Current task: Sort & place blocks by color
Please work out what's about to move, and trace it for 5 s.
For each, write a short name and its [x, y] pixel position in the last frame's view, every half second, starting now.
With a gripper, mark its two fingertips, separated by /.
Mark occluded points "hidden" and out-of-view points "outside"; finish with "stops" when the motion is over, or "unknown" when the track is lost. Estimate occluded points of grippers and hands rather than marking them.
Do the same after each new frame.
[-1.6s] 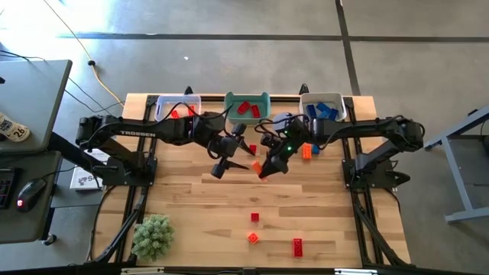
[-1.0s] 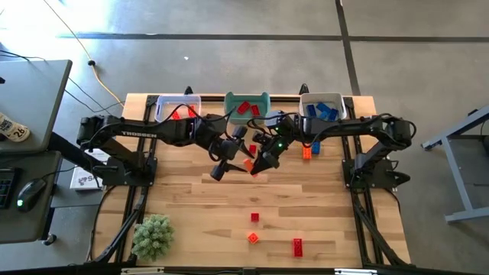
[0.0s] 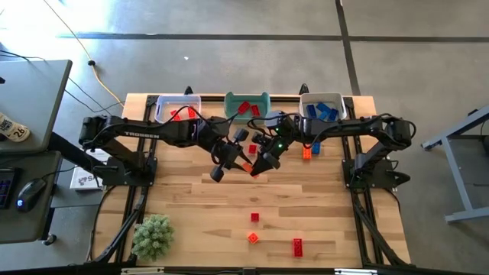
long orange block: [250, 170] [244, 159] [239, 148] [235, 141] hidden hidden hidden hidden hidden hidden hidden
robot's left gripper: [251, 165]/[249, 168] [250, 162]/[248, 166] [242, 153]/[241, 156] [223, 124]/[222, 127] [196, 104]/[197, 107] [185, 103]/[187, 106] [181, 102]/[185, 107] [184, 107]/[190, 112] [187, 112]/[193, 118] stops
robot's right gripper: [251, 173]/[251, 172] [248, 171]/[248, 167] [245, 159]/[247, 156] [260, 155]/[267, 151] [266, 171]/[274, 167] [269, 192]/[278, 188] [278, 214]/[288, 212] [287, 226]/[298, 225] [297, 234]/[309, 233] [292, 244]/[303, 243] [293, 247]/[304, 245]

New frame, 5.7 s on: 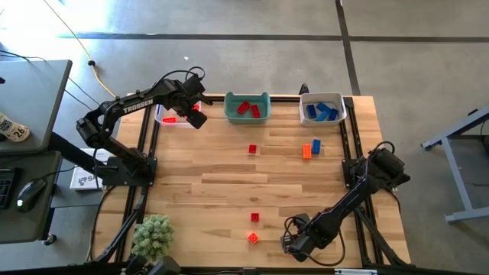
long red block: [296, 250] hidden hidden [257, 190] [247, 142] [251, 105] [256, 104] [251, 111] stops
robot's right gripper: [298, 247]/[303, 246] [294, 246]/[299, 245] [271, 227]/[277, 226] [252, 191]/[257, 190] [241, 145]/[245, 143] [252, 109]/[255, 105] [257, 106]/[262, 102] [259, 109]/[268, 105] [269, 126]/[278, 121] [293, 134]/[301, 125] [315, 144]/[325, 138]

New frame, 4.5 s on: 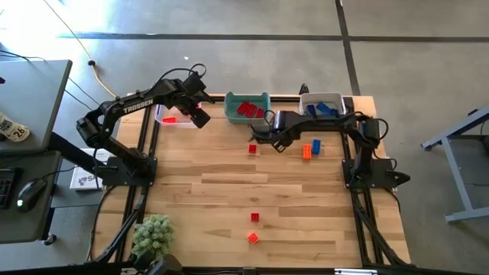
blue block: [316, 147] [316, 147] hidden hidden hidden [316, 147] [315, 147] [315, 145] [316, 137] hidden [320, 104]
robot's right gripper: [293, 134]/[301, 125] [315, 144]/[325, 138] [323, 149]/[334, 148] [317, 143]/[328, 145] [315, 135]/[325, 137] [312, 140]/[323, 141] [311, 143]/[320, 144] [313, 141]/[318, 142] [312, 130]/[318, 130] [310, 102]/[315, 101] [314, 100]/[319, 99]

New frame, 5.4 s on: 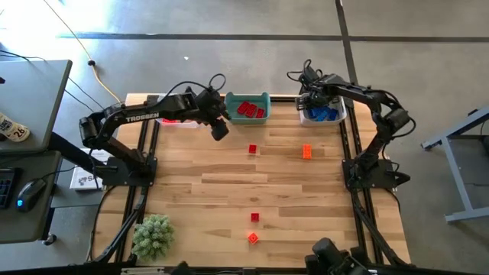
robot's left gripper: [221, 116]/[225, 123] [237, 116]/[240, 125] [249, 110]/[251, 119] [256, 125]/[256, 134] [257, 140]/[256, 148] [256, 141]/[256, 149] [256, 141]/[255, 149] [254, 146]/[253, 154] [254, 147]/[253, 152] [254, 133]/[254, 138] [241, 101]/[243, 105]
robot's right gripper: [310, 107]/[316, 106] [303, 107]/[314, 106] [302, 98]/[313, 98] [301, 99]/[312, 99] [301, 99]/[312, 99] [301, 99]/[312, 99] [301, 99]/[312, 99] [301, 100]/[312, 99] [301, 100]/[311, 99] [290, 111]/[301, 111] [291, 132]/[302, 133]

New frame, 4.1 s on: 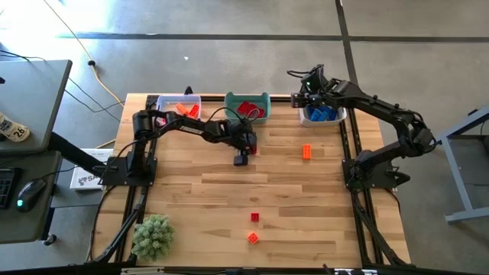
small red block: [253, 150] hidden hidden hidden hidden hidden hidden hidden hidden hidden [235, 112]
orange block: [306, 151] [306, 151] [306, 151] [306, 151] [306, 151] [306, 151] [306, 151] [306, 151] [307, 152] hidden [266, 154]
robot's left gripper: [254, 148]/[253, 152] [252, 125]/[253, 130] [239, 100]/[241, 104] [240, 99]/[242, 105] [238, 97]/[243, 106] [236, 95]/[241, 103] [236, 94]/[241, 103] [236, 94]/[241, 103] [235, 94]/[241, 103] [238, 94]/[243, 104] [240, 110]/[241, 122]
robot's right gripper: [300, 101]/[310, 100] [289, 116]/[299, 116] [293, 135]/[304, 135] [298, 146]/[310, 145] [306, 143]/[318, 140] [311, 141]/[322, 136] [308, 149]/[319, 147] [301, 147]/[311, 145] [302, 156]/[312, 156] [299, 159]/[304, 158] [271, 162]/[274, 160]

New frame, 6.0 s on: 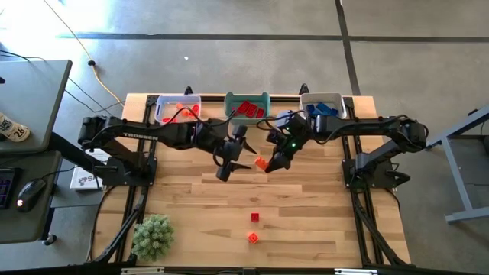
orange block: [261, 163] [256, 162] [255, 162] [254, 163] [252, 159] [237, 140] hidden [184, 100] hidden [178, 116] [180, 118]
robot's left gripper: [257, 154]/[252, 167] [258, 154]/[254, 168] [258, 159]/[256, 165] [257, 160]/[255, 164] [251, 155]/[250, 159] [237, 138]/[236, 142] [199, 111]/[199, 115] [181, 100]/[182, 103] [181, 103]/[182, 106] [182, 100]/[186, 107] [198, 114]/[202, 121]
robot's right gripper: [267, 172]/[267, 169] [260, 169]/[260, 167] [260, 169]/[260, 167] [258, 167]/[258, 163] [257, 164]/[259, 159] [259, 160]/[262, 155] [259, 158]/[263, 153] [258, 156]/[263, 151] [258, 165]/[263, 160] [261, 185]/[264, 178] [264, 195]/[266, 186]

